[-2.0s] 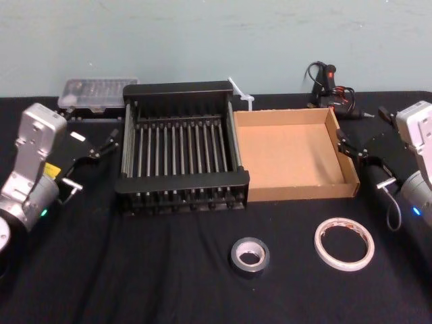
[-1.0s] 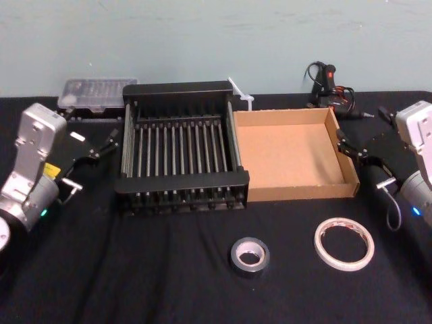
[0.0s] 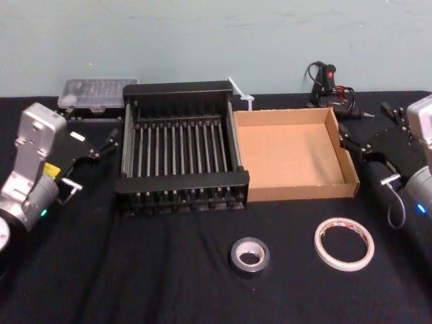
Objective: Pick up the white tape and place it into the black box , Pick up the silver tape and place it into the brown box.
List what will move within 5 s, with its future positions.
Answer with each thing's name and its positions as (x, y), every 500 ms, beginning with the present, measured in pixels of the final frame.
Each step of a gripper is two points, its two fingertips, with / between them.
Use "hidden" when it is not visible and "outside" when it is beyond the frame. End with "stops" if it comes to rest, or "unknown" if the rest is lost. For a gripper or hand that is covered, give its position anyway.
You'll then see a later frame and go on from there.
robot's right gripper: (345, 126)/(385, 107) (354, 137)/(394, 118) (354, 178)/(391, 157) (354, 211)/(388, 190) (348, 228)/(380, 208) (343, 233)/(374, 213) (343, 234)/(374, 215) (342, 235)/(373, 217) (342, 236)/(373, 217) (342, 236)/(373, 217) (346, 233)/(368, 219)

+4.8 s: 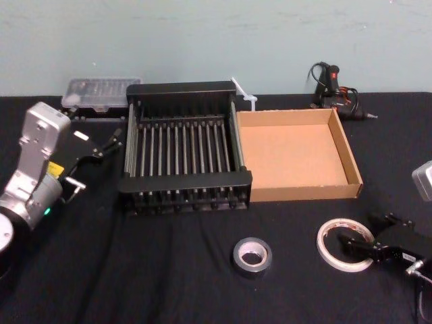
white tape roll: (347, 245) (344, 245) (342, 245) (342, 245) (339, 216) (330, 188) (309, 163) (286, 145) (263, 137) (240, 136) (220, 133)
robot's right gripper: (343, 235)/(370, 218) (350, 230)/(364, 222) (357, 228)/(361, 226) (357, 228)/(360, 226) (353, 207)/(356, 204) (350, 161)/(353, 159) (328, 137)/(331, 134) (301, 126)/(304, 124) (274, 117)/(277, 114) (248, 117)/(251, 114) (228, 112)/(231, 109)

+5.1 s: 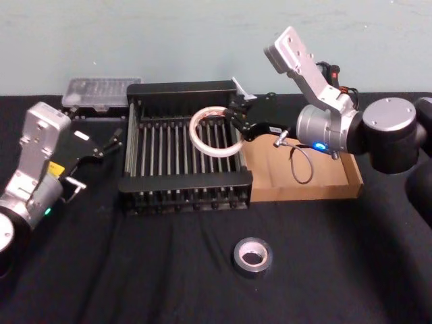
white tape roll: (217, 132) (214, 130) (211, 148) (209, 167) stops
robot's right gripper: (226, 111)/(228, 108) (222, 110)/(225, 107) (219, 112)/(226, 104) (212, 118)/(231, 98) (210, 122)/(234, 95) (221, 117)/(247, 91) (251, 146)/(277, 117) (263, 198)/(285, 166) (251, 233)/(269, 198) (250, 248)/(267, 214) (249, 253)/(265, 220)

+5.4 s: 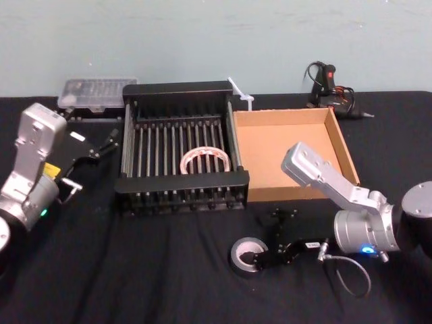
silver tape roll: (250, 257) (250, 257) (252, 257) (254, 256) (256, 255) (258, 250) (274, 217) (293, 178) (298, 157) (298, 148) (296, 150)
robot's right gripper: (247, 255)/(264, 222) (246, 256)/(263, 223) (247, 254)/(262, 225) (250, 247)/(258, 232) (254, 242)/(257, 236) (255, 238)/(258, 232) (273, 204)/(277, 199) (298, 164)/(302, 159) (303, 145)/(308, 141) (305, 138)/(310, 135) (303, 139)/(310, 135)

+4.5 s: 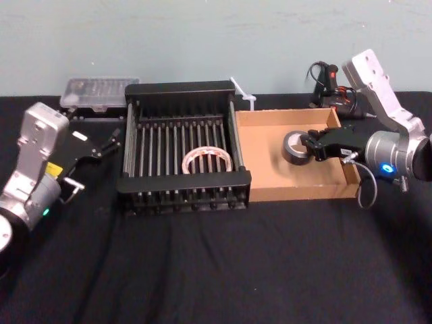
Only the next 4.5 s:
silver tape roll: (298, 148) (296, 150) (292, 164) stops
robot's right gripper: (305, 138)/(310, 135) (303, 139)/(310, 135) (295, 143)/(315, 132) (291, 146)/(320, 129) (295, 139)/(326, 122) (315, 117)/(353, 99) (322, 123)/(362, 105) stops

